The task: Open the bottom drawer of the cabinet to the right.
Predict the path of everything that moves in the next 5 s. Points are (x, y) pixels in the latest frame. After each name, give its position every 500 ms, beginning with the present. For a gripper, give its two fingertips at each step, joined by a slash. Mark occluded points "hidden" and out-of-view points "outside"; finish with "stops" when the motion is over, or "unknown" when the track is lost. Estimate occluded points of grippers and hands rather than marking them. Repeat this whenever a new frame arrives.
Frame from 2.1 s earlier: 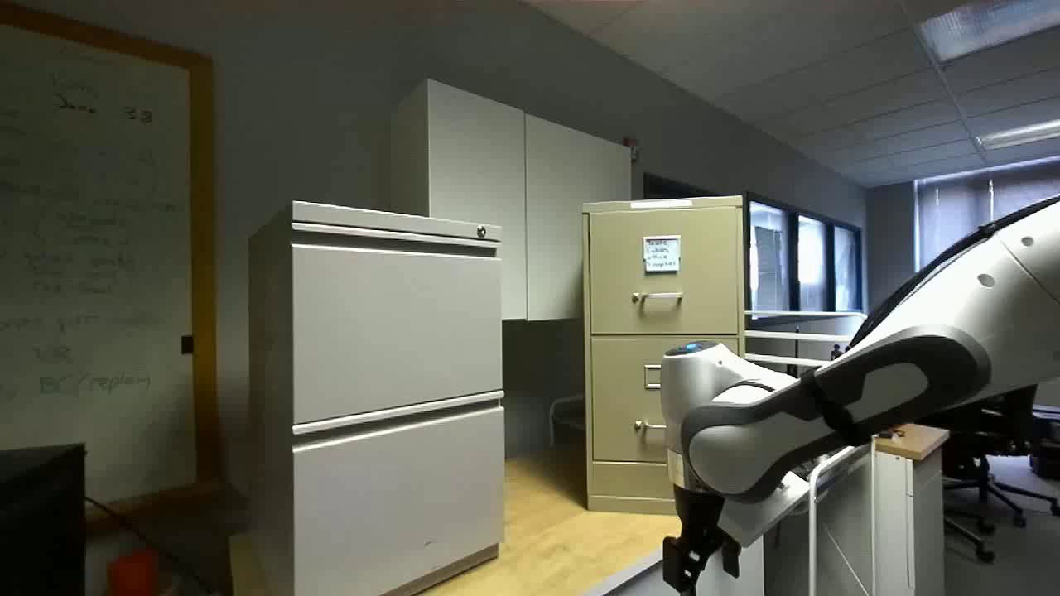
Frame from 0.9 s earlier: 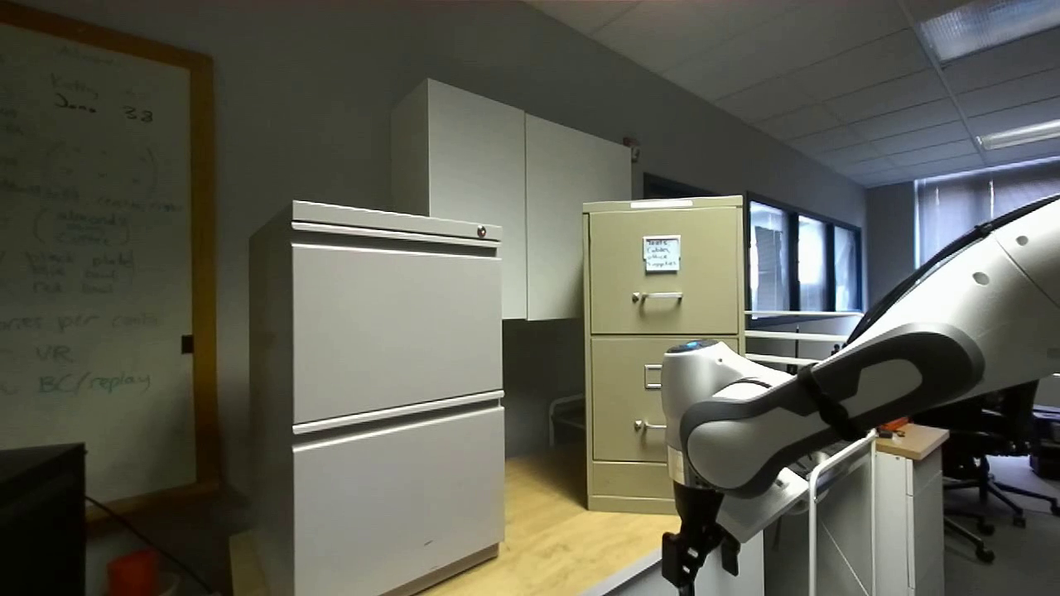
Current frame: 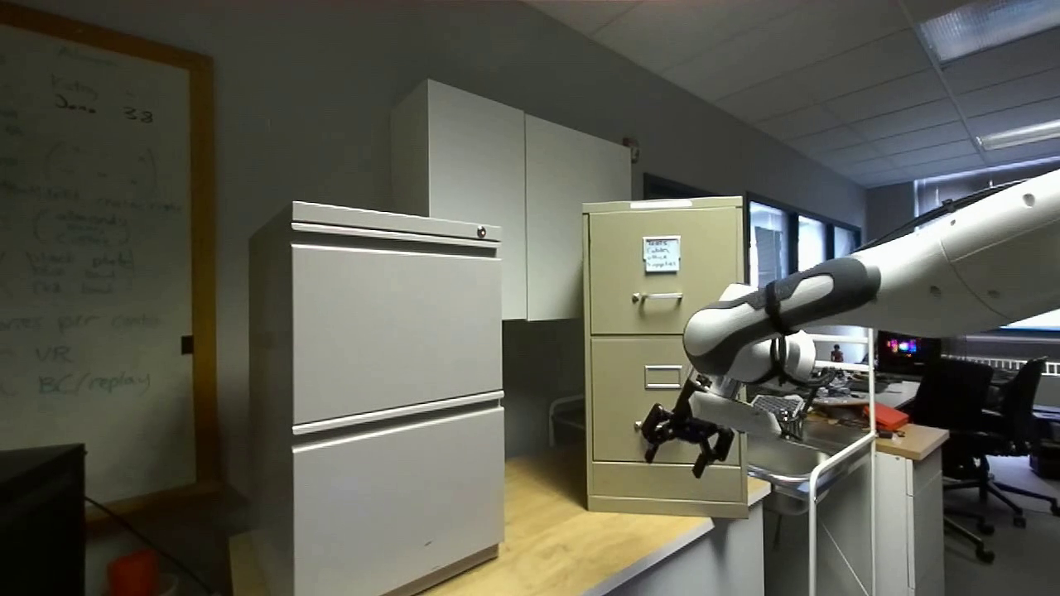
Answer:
gripper: (695, 476)/(651, 464) (673, 438)/(637, 411) (680, 444)/(650, 415) (698, 459)/(670, 429) (697, 440)/(672, 409) (687, 439)/(664, 408) (676, 444)/(653, 415) (676, 453)/(651, 423) (673, 457)/(649, 431) (659, 440)/(650, 430) (656, 437)/(651, 432)

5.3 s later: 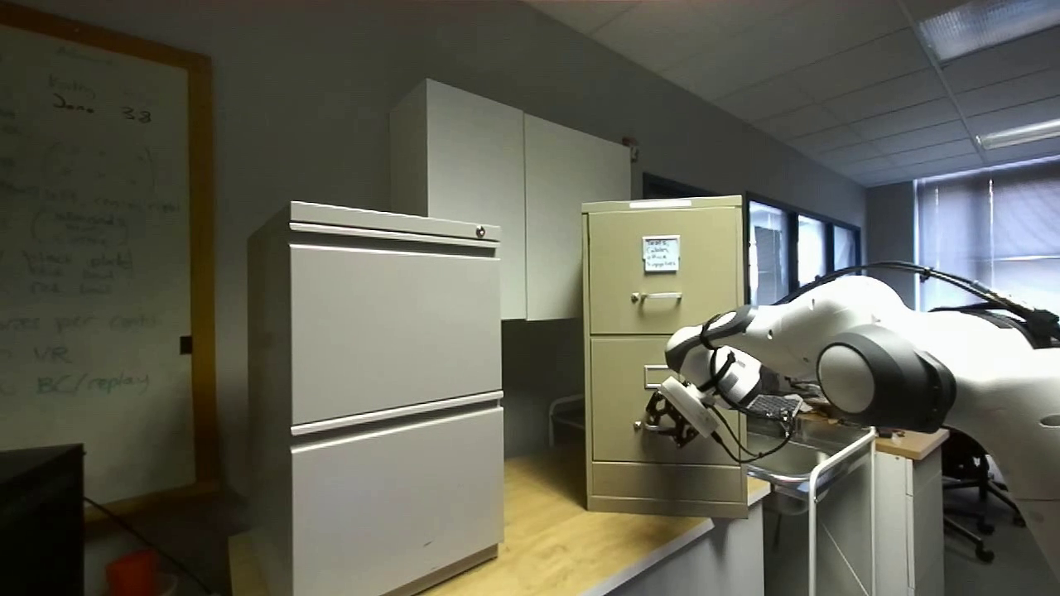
olive-beige filing cabinet drawer: (666, 399) (668, 405) (670, 410) (673, 416) (678, 425) (681, 432) (683, 436) (686, 440) (691, 449) (697, 458) (697, 456)
gripper: (655, 437)/(651, 432) (655, 439)/(652, 436) (659, 450)/(656, 447) (664, 464)/(661, 460) (668, 475)/(664, 471) (671, 485)/(667, 481) (674, 493)/(668, 486) (698, 519)/(666, 493) (726, 535)/(675, 505) (736, 546)/(680, 519) (741, 539)/(684, 516)

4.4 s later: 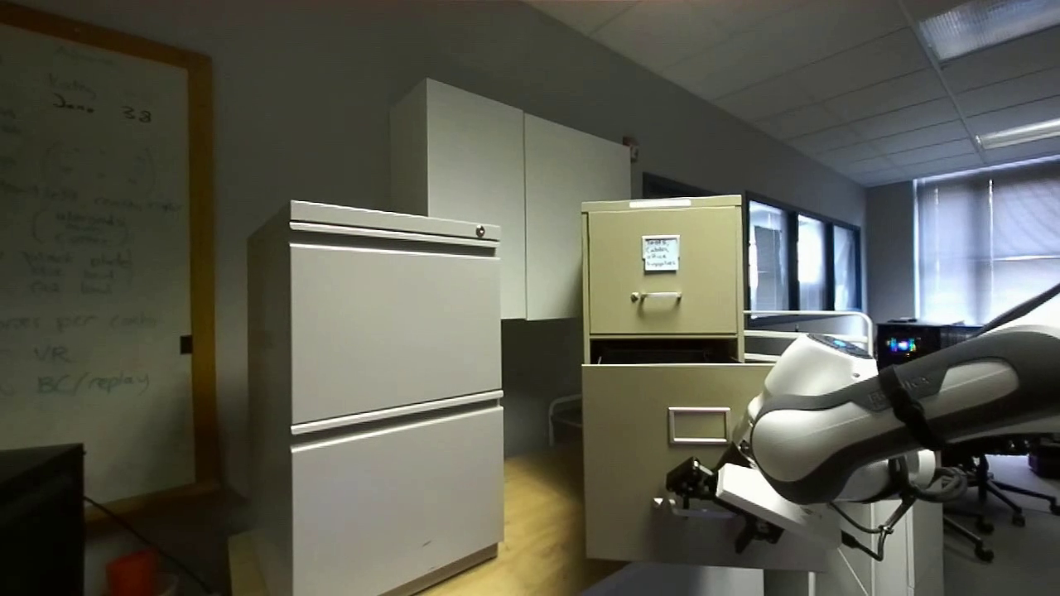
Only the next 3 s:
gripper: (736, 546)/(680, 519) (740, 542)/(682, 518) (743, 527)/(686, 508) (744, 521)/(686, 505) (749, 520)/(689, 505) (749, 494)/(687, 478) (743, 372)/(685, 357)

